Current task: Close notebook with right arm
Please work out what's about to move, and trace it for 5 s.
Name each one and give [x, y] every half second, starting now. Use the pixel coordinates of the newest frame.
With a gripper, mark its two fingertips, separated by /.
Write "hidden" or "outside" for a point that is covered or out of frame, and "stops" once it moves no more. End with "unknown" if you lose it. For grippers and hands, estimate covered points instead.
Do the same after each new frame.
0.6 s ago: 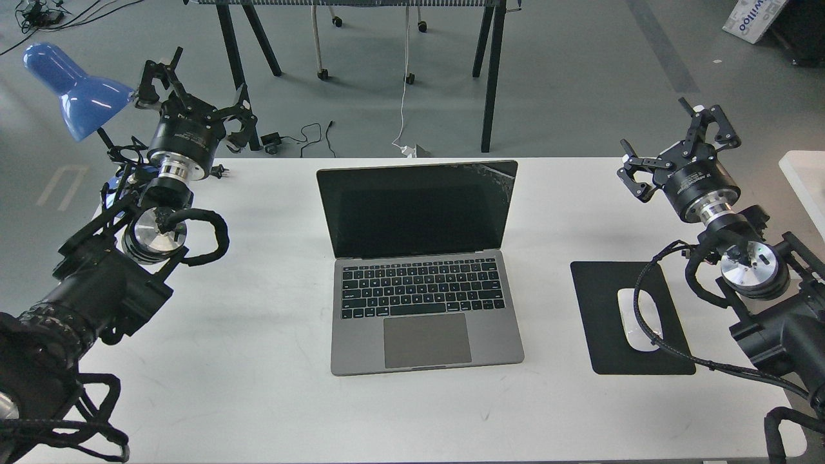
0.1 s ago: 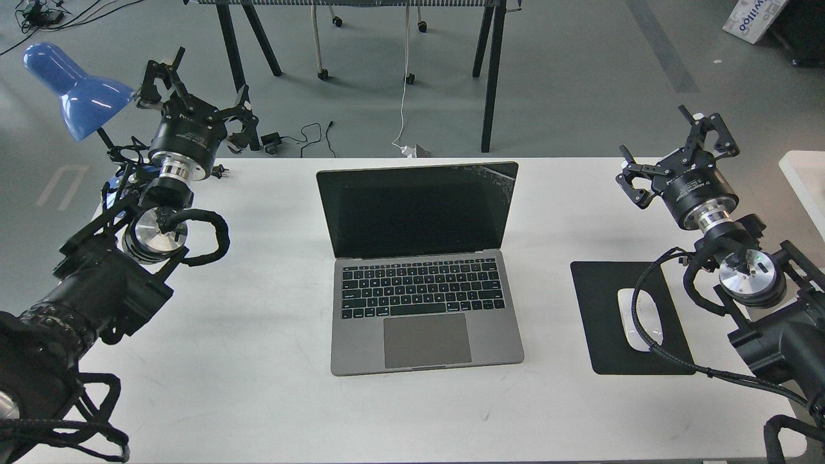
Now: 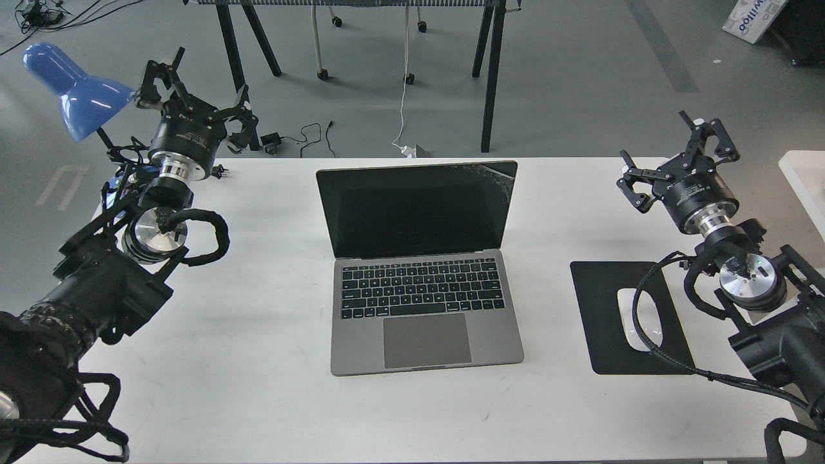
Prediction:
grey laptop: [421, 269] [421, 271] [421, 273] [421, 278] [422, 292] [424, 312] stops
robot's right gripper: [683, 114]/[627, 150] [652, 25]/[592, 67] [517, 42]/[487, 96] [478, 77]/[457, 131] [464, 104]/[445, 160] [464, 162]/[449, 218] [469, 247]/[461, 300] [477, 269]/[470, 321] [475, 245]/[464, 297] [602, 64]/[550, 114] unknown

